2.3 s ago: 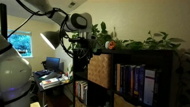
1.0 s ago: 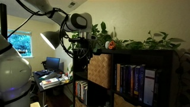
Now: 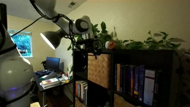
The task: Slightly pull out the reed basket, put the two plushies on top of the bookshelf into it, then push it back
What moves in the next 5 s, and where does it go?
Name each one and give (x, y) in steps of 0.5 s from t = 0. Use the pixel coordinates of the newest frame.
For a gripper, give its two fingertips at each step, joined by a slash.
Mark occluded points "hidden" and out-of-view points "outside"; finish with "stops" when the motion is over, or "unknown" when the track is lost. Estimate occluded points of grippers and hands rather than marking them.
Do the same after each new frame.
gripper: (96, 59)/(87, 60) (97, 57)/(88, 59) (96, 54)/(87, 56) (95, 54)/(87, 57) (96, 55)/(89, 58) (97, 54)/(90, 58) (98, 55)/(91, 59) (96, 56)/(88, 59) (94, 57)/(86, 59) (92, 57)/(83, 59) (94, 53)/(86, 56)

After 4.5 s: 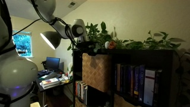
orange pumpkin plushie: (112, 45) (112, 45) (112, 45) (112, 45) (112, 45) (112, 45) (109, 44) (102, 46) (98, 50) (98, 54) hidden
gripper: (92, 57)/(83, 59) (95, 53)/(86, 55) (103, 46)/(95, 49) (111, 39)/(103, 44) (117, 42)/(109, 47) (117, 45)/(112, 48) (113, 45)/(111, 47) (104, 47)/(102, 48) (99, 51)/(97, 52) (99, 54)/(95, 56) (101, 49)/(93, 53)

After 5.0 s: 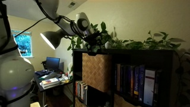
white plushie: (108, 45) (108, 45) (108, 45) (108, 45) (109, 45) (110, 44) (108, 45) (102, 48) (101, 52) (100, 54) (101, 55)
gripper: (101, 49)/(93, 53) (104, 40)/(97, 45) (110, 39)/(103, 44) (112, 42)/(105, 47) (112, 44)/(107, 48) (112, 44)/(110, 45) (110, 45)/(108, 46) (103, 49)/(102, 49) (102, 52)/(100, 53) (103, 54)/(99, 55) (104, 50)/(97, 54)

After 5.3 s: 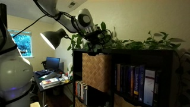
woven reed basket: (97, 72) (97, 72) (97, 72) (97, 72) (97, 71) (98, 71) (99, 70) stops
gripper: (104, 49)/(95, 52) (98, 51)/(90, 52) (93, 55)/(90, 55) (92, 58)/(91, 58) (93, 59)/(93, 59) (96, 59)/(95, 59) (98, 59)/(97, 59) (99, 59)/(99, 59) (98, 61)/(95, 61) (96, 59)/(90, 58) (95, 55)/(87, 55)

